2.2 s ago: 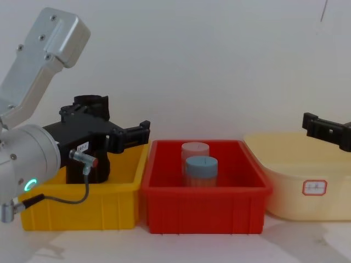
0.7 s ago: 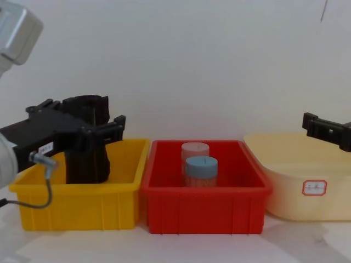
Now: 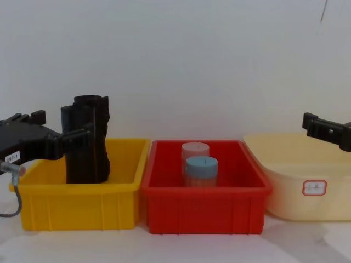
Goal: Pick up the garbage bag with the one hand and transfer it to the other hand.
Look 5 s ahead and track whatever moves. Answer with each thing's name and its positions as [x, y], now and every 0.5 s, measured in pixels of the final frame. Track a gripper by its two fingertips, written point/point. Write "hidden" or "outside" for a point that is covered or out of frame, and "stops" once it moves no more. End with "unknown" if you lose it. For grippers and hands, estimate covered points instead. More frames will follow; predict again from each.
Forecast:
black garbage bag roll: [81, 158] [81, 158] [81, 158] [81, 158] [81, 158] [81, 158] [89, 134] [108, 95] [143, 65] [180, 57] [203, 59]
left gripper: [39, 119]/[88, 135] [38, 117]/[86, 129] [40, 113]/[85, 123] [50, 112]/[91, 122] [61, 113]/[94, 123] [66, 116]/[93, 126] [73, 91]/[97, 101] [91, 50]/[114, 60] [125, 19]/[144, 28] [161, 11]/[179, 16] [184, 13]/[201, 16]
right gripper: [309, 122]/[350, 111] [309, 122]/[350, 111] [309, 122]/[350, 111] [309, 122]/[350, 111] [309, 122]/[350, 111] [309, 122]/[350, 111] [309, 122]/[350, 111] [308, 122]/[350, 111] [300, 119]/[347, 109] [277, 121]/[327, 108] [257, 125]/[305, 109]

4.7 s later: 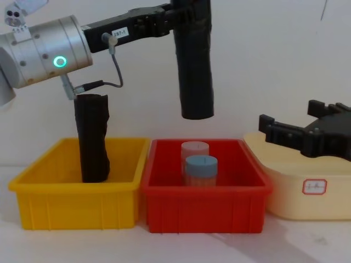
black garbage bag roll: [194, 57] [210, 60] [216, 61] [222, 62] [224, 62] [221, 59] [220, 57] [223, 56] [229, 55] [242, 51] [266, 45]
left gripper: [175, 11]/[192, 14] [190, 14]/[207, 16] [197, 15]/[215, 16] [204, 16]/[222, 16] [206, 15]/[225, 15] [205, 12]/[225, 11] [204, 10]/[224, 8] [204, 9]/[224, 7] [200, 9]/[226, 7] [193, 9]/[231, 5] [190, 8]/[229, 5]
right gripper: [265, 124]/[314, 108] [252, 125]/[299, 109] [244, 128]/[289, 108] [236, 131]/[278, 108] [231, 131]/[272, 107] [214, 130]/[254, 111] [204, 115]/[240, 101] [207, 102]/[232, 95] [216, 101]/[236, 96] [228, 95]/[247, 90] [252, 88]/[267, 84]

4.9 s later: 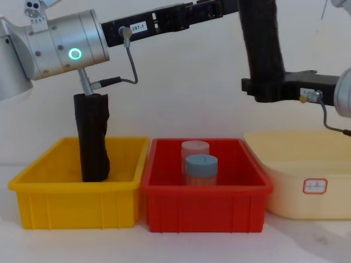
black garbage bag roll: [261, 42] [286, 54] [309, 82] [317, 122] [325, 162] [327, 170] stops
left gripper: [191, 9]/[233, 4] [186, 6]/[214, 7] [136, 13]/[167, 16] [115, 19]/[148, 23] [95, 26]/[128, 29] [88, 29]/[122, 32] stops
right gripper: [246, 85]/[262, 82] [274, 97]/[287, 92] [301, 122]/[313, 116] [293, 126]/[310, 121] [285, 130]/[307, 126] [262, 132]/[288, 128] [224, 136]/[257, 131] [195, 146]/[231, 138] [182, 153]/[217, 144] [180, 156]/[213, 148] [179, 159]/[210, 151]

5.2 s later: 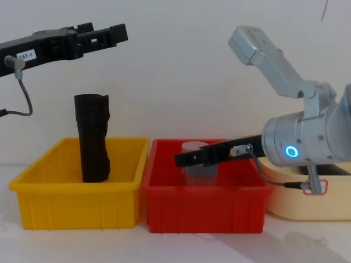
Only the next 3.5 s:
blue-lidded toothpick jar: [201, 184] [201, 184] [202, 184] [204, 169] [218, 124] [249, 106] [268, 121] [275, 155]
right gripper: [179, 161]/[208, 152] [182, 168]/[208, 160] [185, 177]/[207, 169] [188, 161]/[210, 153] [204, 112]/[225, 107] [235, 93]/[254, 90] [263, 98]/[282, 95] [287, 114]/[306, 110]

